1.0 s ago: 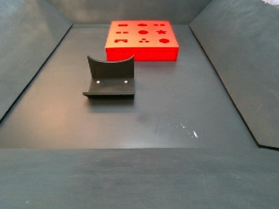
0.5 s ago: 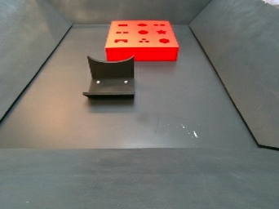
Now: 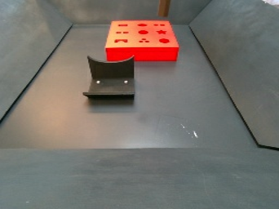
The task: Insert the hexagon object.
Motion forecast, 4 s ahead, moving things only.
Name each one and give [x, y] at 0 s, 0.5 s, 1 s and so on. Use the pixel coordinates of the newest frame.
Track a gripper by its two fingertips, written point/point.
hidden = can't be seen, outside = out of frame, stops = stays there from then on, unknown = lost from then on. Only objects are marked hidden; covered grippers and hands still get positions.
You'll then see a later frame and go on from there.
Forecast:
brown hexagonal peg: [165, 1] [168, 11] [169, 20] [168, 22] [166, 24] [168, 25] [169, 28] [169, 32] [168, 34]
robot gripper: outside [162, 7]/[174, 8] [163, 16]/[176, 17] [161, 18]/[174, 19] [159, 20]/[172, 21] [162, 22]/[175, 23] [164, 25]/[175, 26] [164, 28]/[175, 29] [163, 31]/[174, 31]

